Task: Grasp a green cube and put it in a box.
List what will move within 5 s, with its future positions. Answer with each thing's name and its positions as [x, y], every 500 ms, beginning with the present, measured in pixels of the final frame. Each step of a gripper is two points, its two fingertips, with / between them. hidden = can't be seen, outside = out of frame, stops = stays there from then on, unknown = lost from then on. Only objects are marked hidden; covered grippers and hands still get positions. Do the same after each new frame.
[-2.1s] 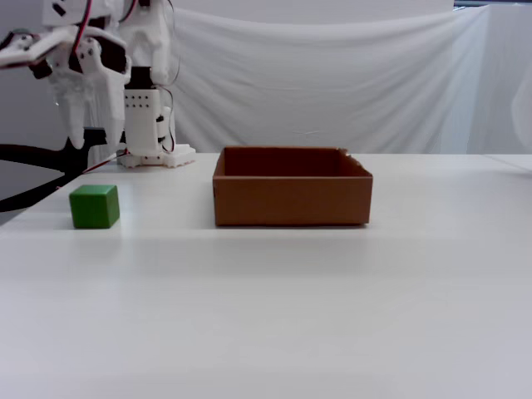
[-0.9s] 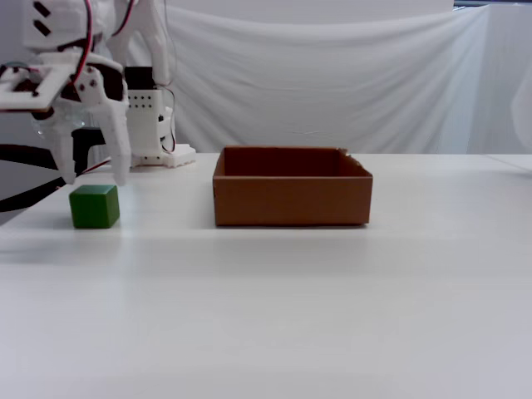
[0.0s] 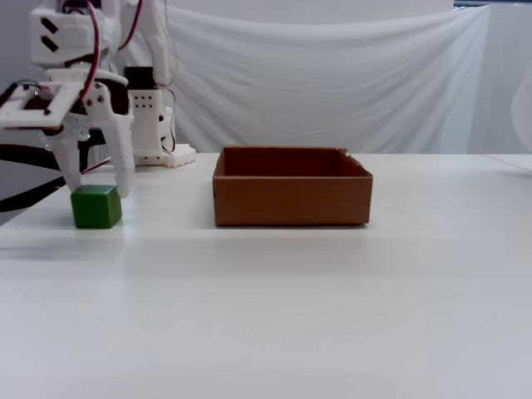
green cube: [96, 206] [96, 206] [94, 206] [114, 182] [177, 137] [252, 131] [273, 163] [285, 183] stops
gripper: [76, 195]/[123, 197] [75, 197]/[121, 204] [74, 199]/[115, 208] [93, 175]/[135, 184] [158, 135]/[198, 138] [233, 133]/[270, 131] [253, 165]/[291, 162] [245, 179]/[281, 176] [195, 166]/[228, 164] [145, 153]/[175, 153] [116, 151]/[143, 151]

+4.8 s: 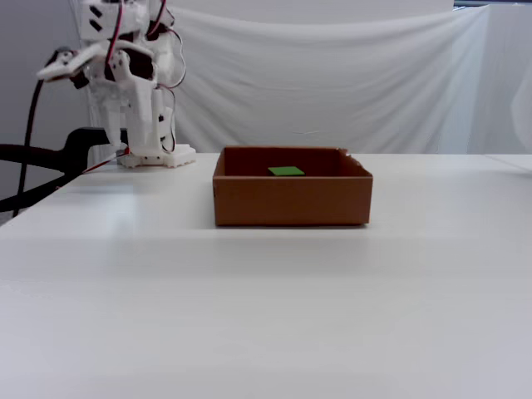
gripper: [116, 145]/[143, 146] [117, 160]/[142, 158] [117, 166]/[142, 162] stops

